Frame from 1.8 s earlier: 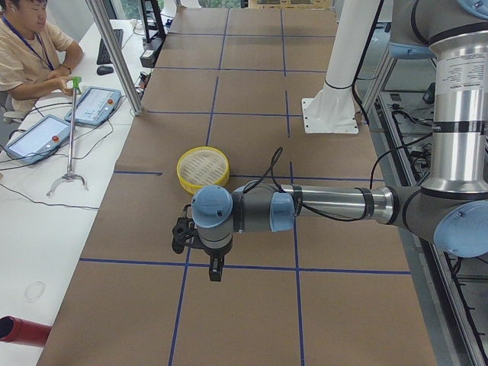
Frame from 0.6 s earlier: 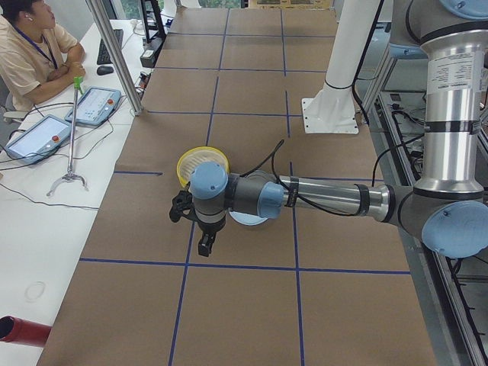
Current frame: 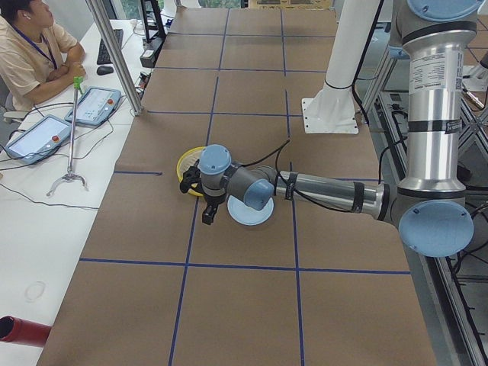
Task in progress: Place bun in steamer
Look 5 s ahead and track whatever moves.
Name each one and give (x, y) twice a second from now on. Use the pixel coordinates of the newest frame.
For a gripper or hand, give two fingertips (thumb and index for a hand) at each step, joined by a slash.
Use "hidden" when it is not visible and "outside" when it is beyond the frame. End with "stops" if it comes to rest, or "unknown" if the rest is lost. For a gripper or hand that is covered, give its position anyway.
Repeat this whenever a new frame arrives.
white bun: hidden hidden hidden (255, 205) (255, 205) (255, 204) (255, 201) (252, 193) (245, 178) (233, 171) (221, 165)
robot's left gripper: (213, 217)/(223, 196) (225, 205)/(233, 188) (238, 208)/(244, 191) (244, 211)/(249, 195) (250, 215)/(254, 201) (251, 214)/(256, 201) (252, 211)/(255, 201) (251, 202)/(252, 196) (243, 183)/(244, 177) (228, 174)/(229, 169) (217, 167)/(217, 162)

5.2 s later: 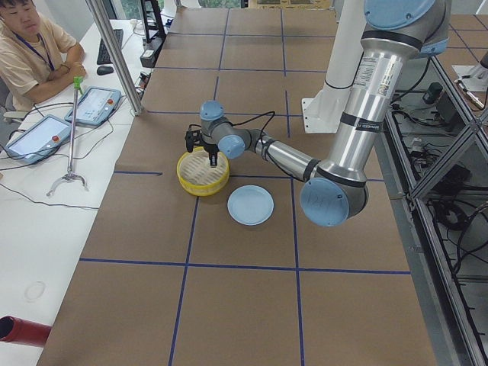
white bun: (215, 162) (212, 164) (209, 167) stops
hand on the left: (77, 65)/(83, 72) (77, 65)/(83, 72) (77, 65)/(83, 72) (77, 65)/(83, 72) (77, 65)/(83, 72) (77, 65)/(83, 72) (77, 65)/(83, 72) (76, 64)/(82, 72) (69, 61)/(76, 63) (62, 57)/(69, 54) (68, 65)/(75, 70)
robot's left gripper: (212, 168)/(211, 163) (208, 173)/(208, 168) (208, 174)/(207, 167) (207, 175)/(207, 163) (197, 175)/(199, 158) (194, 220)/(203, 198) (210, 262)/(218, 236) (218, 266)/(224, 238) (220, 262)/(225, 234) (221, 261)/(226, 234) (219, 257)/(225, 230)

